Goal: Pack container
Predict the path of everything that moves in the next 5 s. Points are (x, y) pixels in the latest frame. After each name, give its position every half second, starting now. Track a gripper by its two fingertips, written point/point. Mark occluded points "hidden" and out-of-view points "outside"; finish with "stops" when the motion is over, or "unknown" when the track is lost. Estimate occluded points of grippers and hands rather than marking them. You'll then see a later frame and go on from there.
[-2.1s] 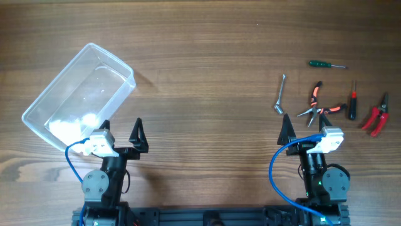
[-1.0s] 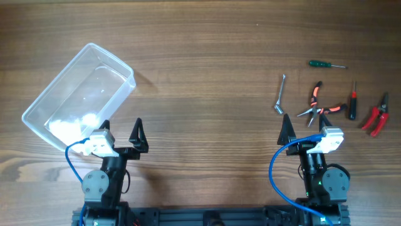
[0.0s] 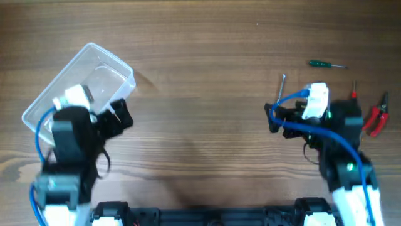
clear plastic container: (80, 97) (80, 97) (84, 95) (88, 91) (91, 86) (90, 83) (132, 87) (174, 91) (199, 94) stops
left gripper: (108, 110)/(122, 100) (60, 94)/(79, 109) (61, 97)/(62, 121) (61, 103)/(49, 130) (61, 113)/(54, 126) (63, 114)/(58, 126) (98, 108)/(93, 116) (133, 101)/(128, 106) (147, 92)/(145, 100) (132, 79)/(136, 98) (123, 71)/(130, 97)
right gripper: (273, 131)/(268, 105) (275, 122)/(276, 98) (276, 123)/(277, 99) (276, 124)/(277, 100) (276, 126)/(277, 101) (276, 126)/(277, 102) (278, 124)/(280, 99) (281, 121)/(283, 96) (280, 110)/(284, 85) (276, 86)/(280, 63) (271, 79)/(283, 64)

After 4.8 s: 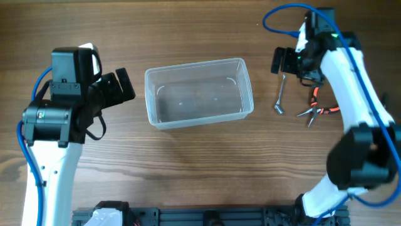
silver socket wrench: (280, 95) (280, 95) (281, 96) (283, 96) (271, 84) (218, 103) (195, 116) stops
orange and black pliers: (320, 105) (320, 105) (320, 105) (320, 105) (320, 105) (320, 105) (320, 105) (320, 105) (320, 105) (317, 105) (309, 97)
left gripper: (123, 71)/(130, 97) (123, 71)/(130, 97) (123, 72)/(131, 97) (123, 72)/(131, 98) (80, 70)/(96, 94) (79, 73)/(96, 95) stops
right gripper: (274, 72)/(278, 49) (267, 89)/(290, 87) (271, 93)/(289, 93) (278, 94)/(286, 94) (268, 81)/(274, 81) (220, 103)/(223, 98) (197, 116)/(204, 102) (289, 75)/(300, 55) (311, 76)/(332, 72) (306, 91)/(321, 96) (303, 86)/(310, 87)

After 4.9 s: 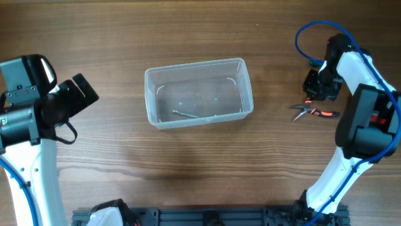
orange and black pliers: (314, 105) (288, 62) (244, 86) (209, 105) (215, 104) stops
left gripper: (80, 75)/(96, 97) (80, 75)/(96, 98) (80, 76)/(97, 98) (80, 77)/(97, 99) (80, 77)/(97, 99) (81, 78)/(97, 99) (81, 78)/(98, 100) (81, 78)/(98, 100) (82, 78)/(98, 100) (84, 80)/(100, 102) (85, 81)/(101, 104)
right gripper: (308, 94)/(316, 96) (281, 58)/(288, 53) (239, 87)/(242, 81) (204, 111)/(206, 103) (210, 108)/(215, 92) (258, 83)/(259, 54) (305, 58)/(304, 16) (321, 62)/(323, 22) (323, 76)/(329, 40) (322, 85)/(328, 49) (321, 80)/(325, 60)

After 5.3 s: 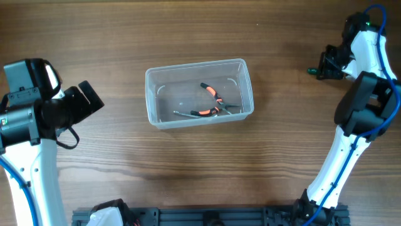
green screwdriver: (325, 73) (323, 68) (316, 58) hidden (194, 89) (191, 96) stops
left gripper: (86, 82)/(101, 105) (85, 82)/(101, 104) (82, 80)/(98, 102) (82, 80)/(98, 102) (81, 79)/(98, 101) (81, 78)/(98, 101) (81, 77)/(98, 100) stops
right gripper: (321, 77)/(323, 67) (318, 71)/(319, 63) (302, 64)/(298, 57) (222, 81)/(220, 74) (200, 92)/(200, 85) (195, 96)/(196, 82) (290, 63)/(290, 44) (342, 77)/(361, 69) (335, 96)/(362, 101) (341, 103)/(362, 107) (347, 105)/(356, 107)

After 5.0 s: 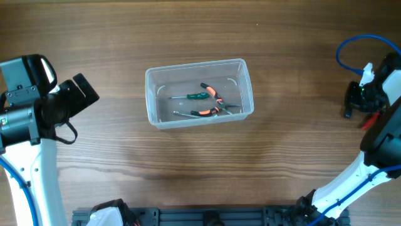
black and red screwdriver: (351, 100) (299, 51) (218, 80) (185, 101) stops
red-handled snips: (378, 116) hidden (378, 116) (378, 116) (378, 116) (378, 116) (378, 116) (378, 116) (374, 114) (373, 111) (291, 75)
right gripper: (347, 105)/(355, 107) (299, 62)/(304, 58) (229, 88)/(230, 81) (251, 92)/(257, 82) (338, 71)/(356, 56) (371, 86)/(396, 105) (358, 92)/(386, 111) (351, 97)/(380, 116) (359, 103)/(375, 115) (362, 104)/(373, 114) (292, 84)/(299, 93)

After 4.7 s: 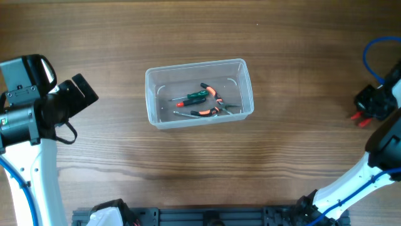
green screwdriver: (190, 96) (190, 96) hidden (190, 87) stops
red-handled snips: (371, 111) (238, 50) (189, 103) stops
left gripper: (79, 75)/(96, 98) (79, 75)/(96, 98) (80, 76)/(96, 99) (93, 66)/(107, 92) (130, 59)/(136, 85) (107, 121)/(127, 108) (86, 129)/(114, 124) (69, 136)/(103, 137) stops
right gripper: (360, 105)/(370, 115) (246, 70)/(252, 78) (203, 110)/(203, 98) (216, 85)/(204, 70) (331, 58)/(337, 31) (313, 138)/(316, 105) (301, 138)/(324, 116) (291, 135)/(329, 122) (283, 121)/(327, 109) (280, 117)/(322, 109) (279, 117)/(318, 111)

